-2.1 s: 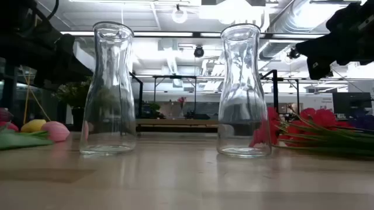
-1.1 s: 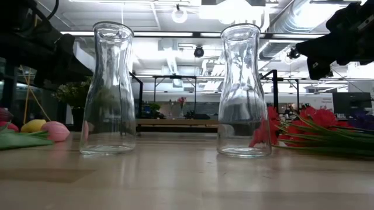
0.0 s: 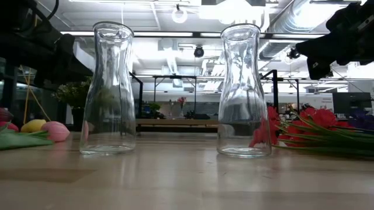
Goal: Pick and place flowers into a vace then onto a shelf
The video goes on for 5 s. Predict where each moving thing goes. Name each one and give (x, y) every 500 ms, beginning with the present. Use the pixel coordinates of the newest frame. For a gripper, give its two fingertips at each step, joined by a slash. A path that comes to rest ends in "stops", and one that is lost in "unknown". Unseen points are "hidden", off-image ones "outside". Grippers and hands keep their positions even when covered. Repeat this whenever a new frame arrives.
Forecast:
robot's left gripper: (86, 71)/(93, 65) (86, 71)/(93, 65) (86, 71)/(93, 65) (86, 71)/(93, 65) (90, 69)/(96, 62) (99, 12)/outside outside outside outside outside outside
robot's right gripper: (297, 50)/(296, 51) (297, 50)/(296, 51) (301, 14)/(300, 15) outside outside outside outside outside outside outside outside

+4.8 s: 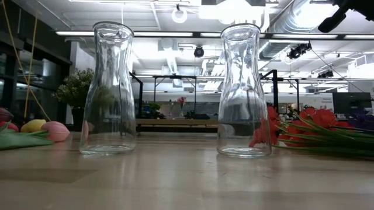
dark maroon tulip: (4, 116) (4, 116) (4, 116) (4, 116) (4, 115) (5, 115) (8, 113) (11, 98) (21, 70) (47, 43) (73, 17)
robot's left gripper: outside outside outside outside outside outside outside outside (23, 56)/(24, 56) (76, 12)/(77, 12) outside

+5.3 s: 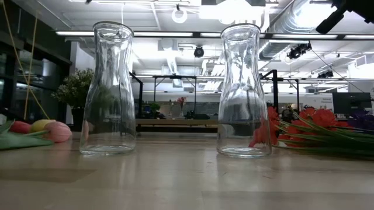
dark maroon tulip: (88, 1) (110, 8) (122, 15) (124, 25) (123, 36) (118, 49) (115, 60) (115, 66) (115, 69) stops

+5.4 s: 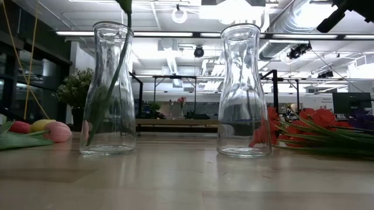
dark maroon tulip: (117, 69) (124, 59) stops

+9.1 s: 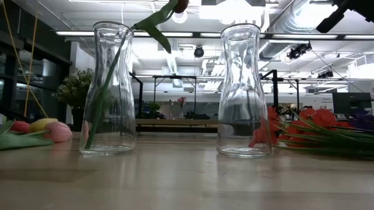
red tulip: (13, 128) (13, 128) (13, 128) (12, 128) (15, 116) (29, 85) (49, 36) (65, 5) hidden hidden hidden
robot's left gripper: outside outside outside outside outside outside (16, 12)/(16, 12) outside outside outside outside

